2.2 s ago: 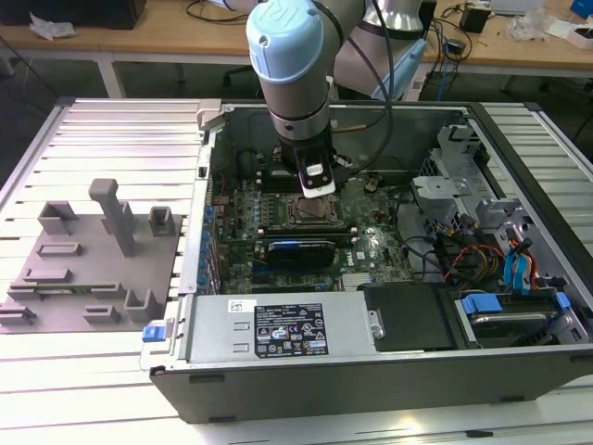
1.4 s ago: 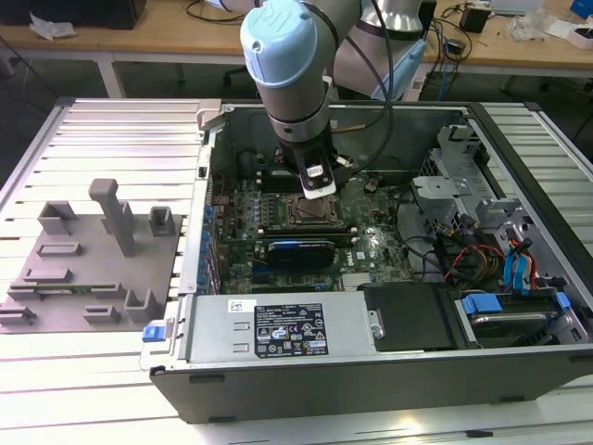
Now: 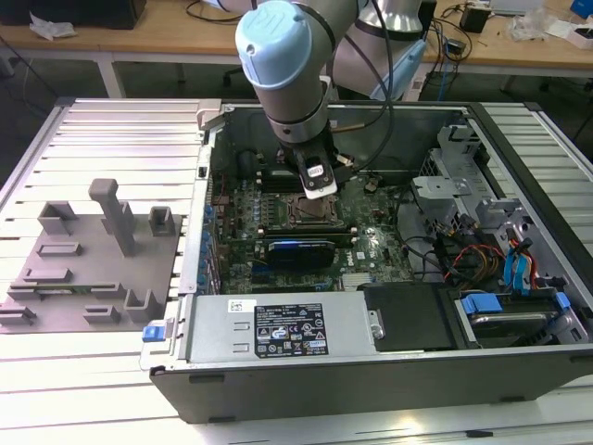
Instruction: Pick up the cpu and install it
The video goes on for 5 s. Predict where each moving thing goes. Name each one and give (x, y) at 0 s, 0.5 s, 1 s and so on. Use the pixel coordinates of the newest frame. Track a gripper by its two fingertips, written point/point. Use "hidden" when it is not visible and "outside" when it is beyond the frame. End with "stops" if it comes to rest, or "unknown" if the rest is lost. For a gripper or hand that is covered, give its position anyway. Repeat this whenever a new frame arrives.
gripper: (322, 187)/(322, 186) (322, 187)/(322, 187) (322, 187)/(321, 187) (321, 187)/(321, 187) (321, 187)/(321, 187) (322, 185)/(321, 185) (322, 181)/(322, 181) (323, 174)/(323, 174) stops

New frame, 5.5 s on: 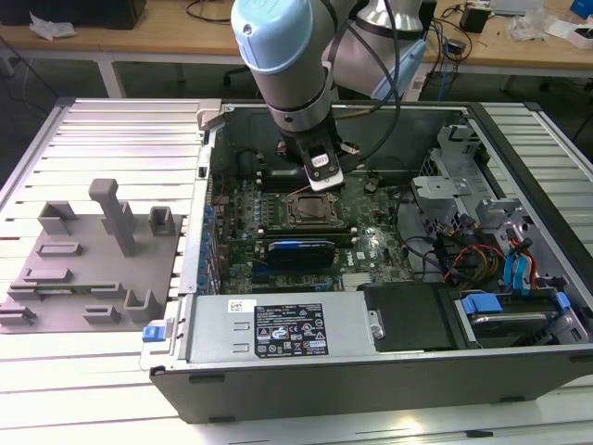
gripper: (326, 179)/(325, 178) (326, 180)/(325, 180) (323, 189)/(322, 189) (323, 188)/(322, 188) (323, 185)/(323, 184) (319, 184)/(319, 184) (317, 184)/(317, 184) (316, 181)/(316, 181) (314, 180)/(313, 180) (312, 184)/(312, 184) (312, 188)/(311, 188)

